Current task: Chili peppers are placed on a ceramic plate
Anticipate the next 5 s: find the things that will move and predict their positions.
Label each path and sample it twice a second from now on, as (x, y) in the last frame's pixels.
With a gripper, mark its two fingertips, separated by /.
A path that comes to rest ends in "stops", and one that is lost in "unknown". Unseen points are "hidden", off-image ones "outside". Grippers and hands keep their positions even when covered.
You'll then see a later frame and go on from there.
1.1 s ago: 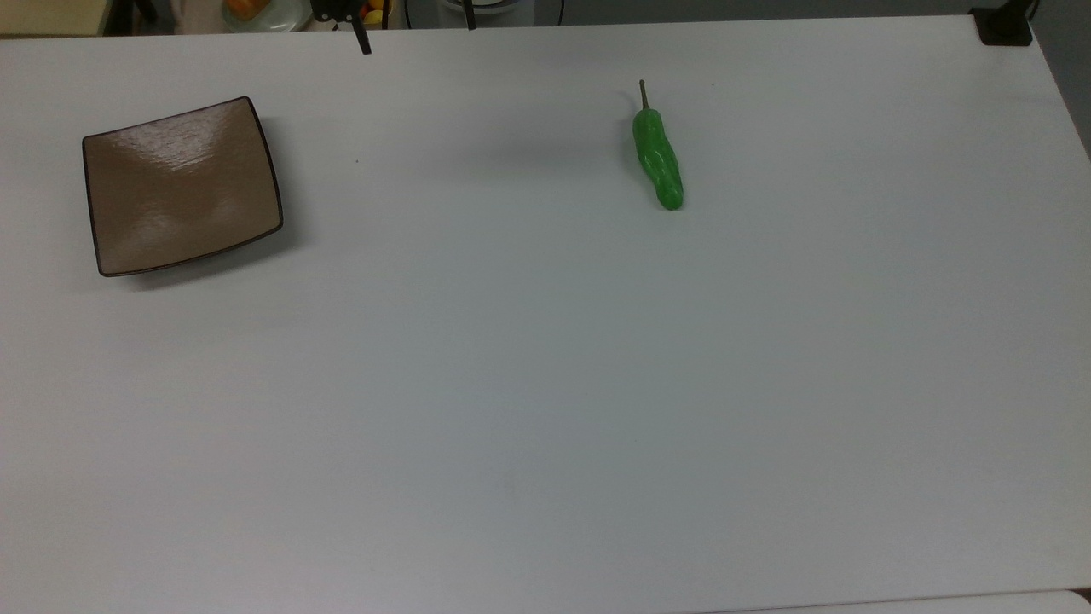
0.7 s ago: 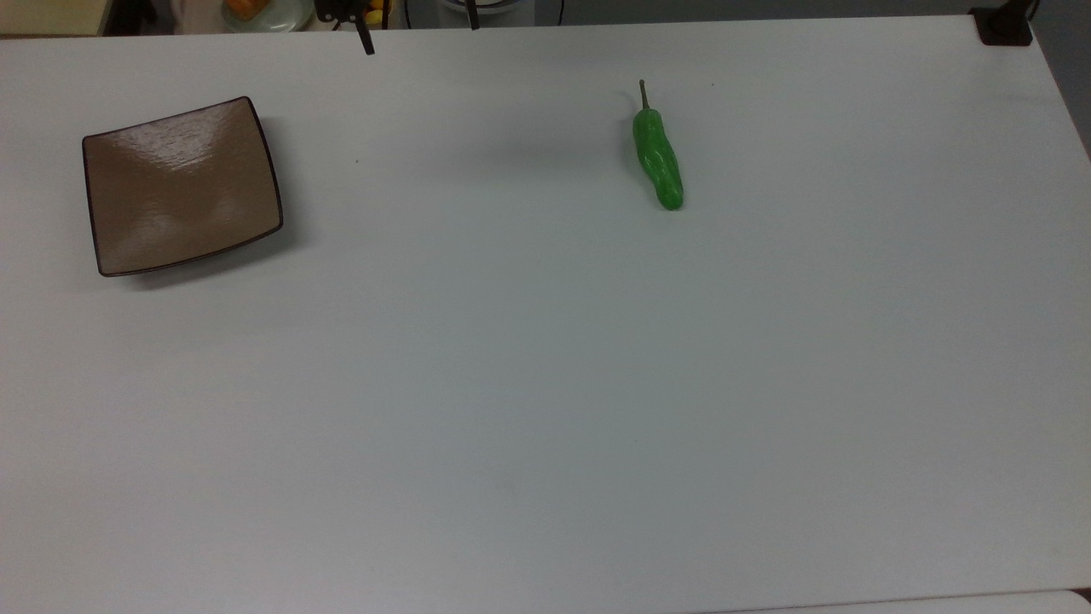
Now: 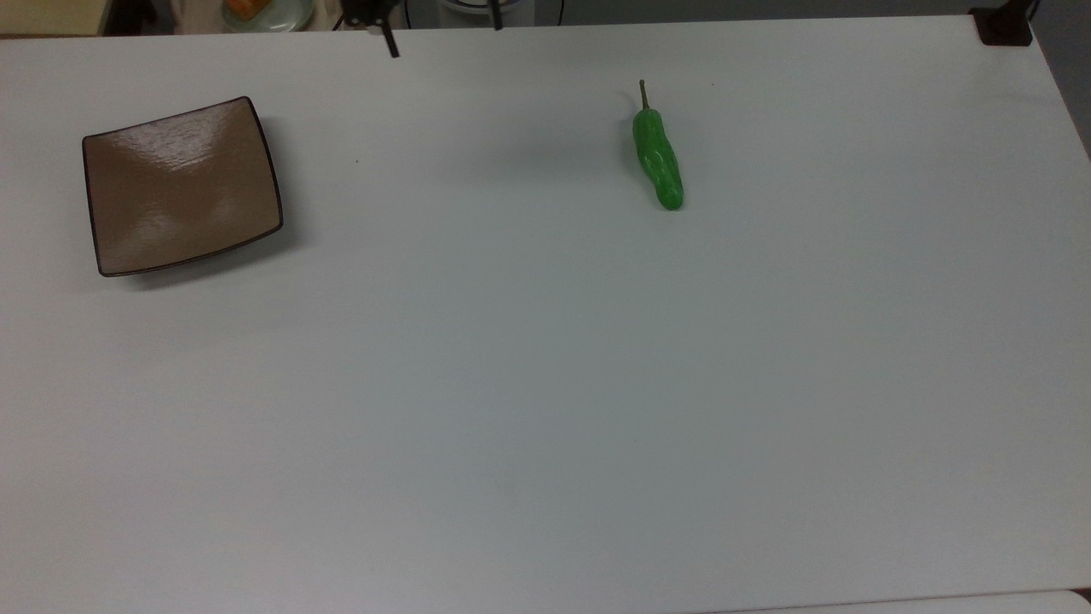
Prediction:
green chili pepper: (656, 155) (656, 155) (656, 155) (656, 155) (656, 155) (656, 155) (655, 156) (653, 154) (651, 145) (570, 111) (429, 95)
gripper: (398, 49)/(492, 26) (526, 47)/(617, 26) (594, 61)/(674, 40) (610, 103)/(682, 87) (614, 135)/(681, 121) (617, 159)/(680, 146) (629, 161)/(669, 153) (635, 160)/(663, 155) (634, 148)/(664, 142) (564, 106)/(599, 98) (409, 91)/(445, 81)

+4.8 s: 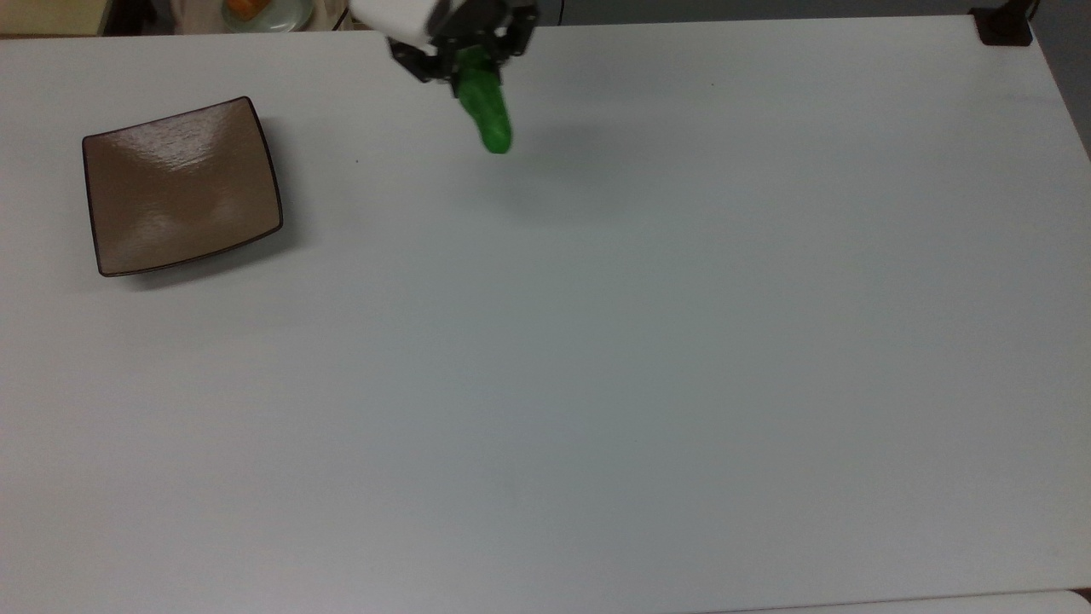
green chili pepper: (481, 96) (334, 97) (246, 151) (195, 185) (189, 201) stops
gripper: (459, 91)/(495, 82) (318, 94)/(353, 83) (212, 162)/(247, 152) (178, 188)/(212, 178) (175, 205)/(207, 195) (169, 203)/(205, 193) (145, 203)/(217, 182) (138, 164)/(219, 155) (213, 48)/(307, 38) outside (431, 28)/(526, 14)

